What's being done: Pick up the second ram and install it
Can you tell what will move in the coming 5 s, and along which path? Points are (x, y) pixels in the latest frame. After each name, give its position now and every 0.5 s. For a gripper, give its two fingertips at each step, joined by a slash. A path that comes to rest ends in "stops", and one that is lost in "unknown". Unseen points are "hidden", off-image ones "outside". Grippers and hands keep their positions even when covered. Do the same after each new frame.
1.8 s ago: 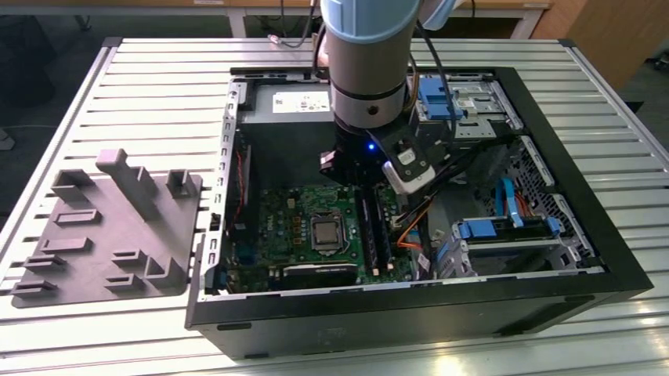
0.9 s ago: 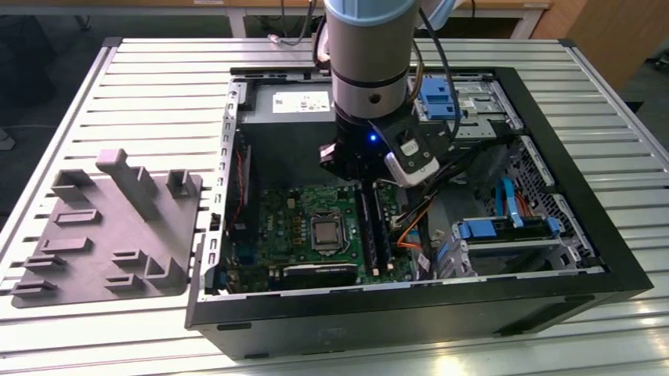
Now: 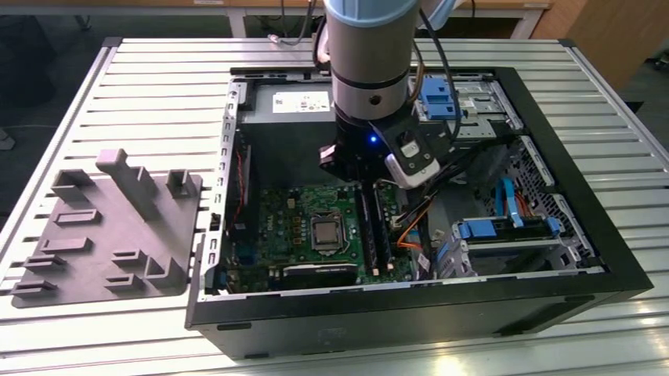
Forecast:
gripper: (368, 192)/(368, 192) (369, 194)/(368, 194) (369, 195)/(368, 195) (369, 197)/(369, 197) (369, 198)/(369, 198) (370, 199)/(369, 199) (370, 201)/(369, 201) (370, 202)/(370, 202) (371, 204)/(370, 204) stops

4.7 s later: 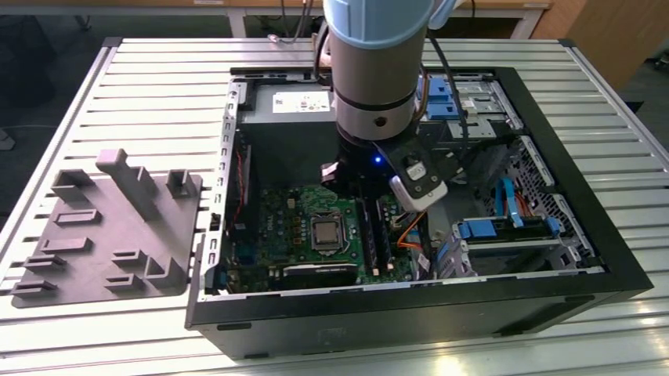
gripper: (371, 207)/(371, 207) (371, 209)/(371, 209) (372, 211)/(371, 211) (372, 212)/(372, 212) (372, 214)/(372, 214) (373, 216)/(372, 216) (373, 217)/(372, 217) (373, 220)/(373, 220) (374, 222)/(373, 222) stops

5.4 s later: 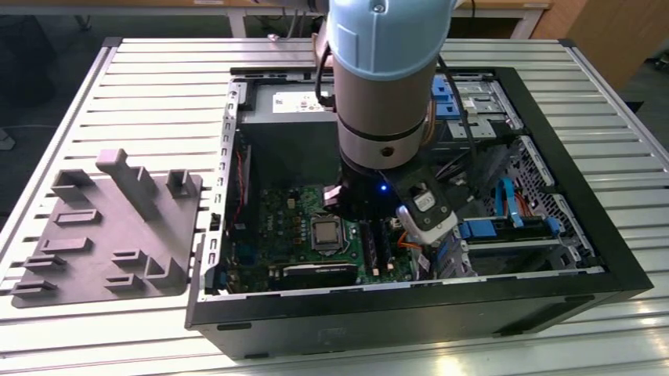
gripper: (375, 229)/(375, 229) (375, 231)/(375, 231) (376, 233)/(375, 233) (376, 235)/(376, 235) (376, 237)/(376, 237) (377, 239)/(376, 239) stops

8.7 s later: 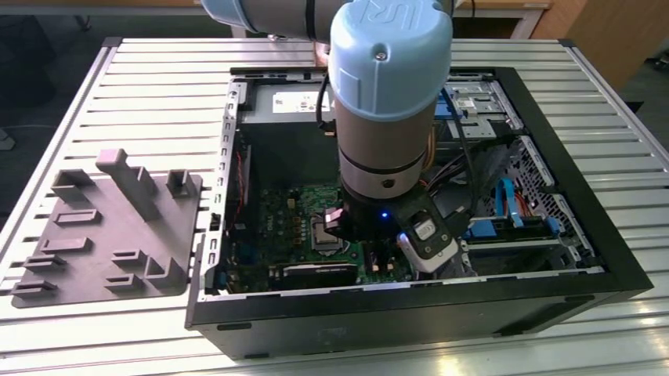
gripper: (376, 249)/(375, 249) (376, 249)/(375, 249) (376, 246)/(376, 246) (378, 241)/(378, 241) (379, 236)/(379, 237) (380, 236)/(379, 236) (380, 235)/(379, 235) (379, 231)/(378, 231) (378, 225)/(377, 225) (376, 219)/(376, 219) (375, 214)/(375, 214)

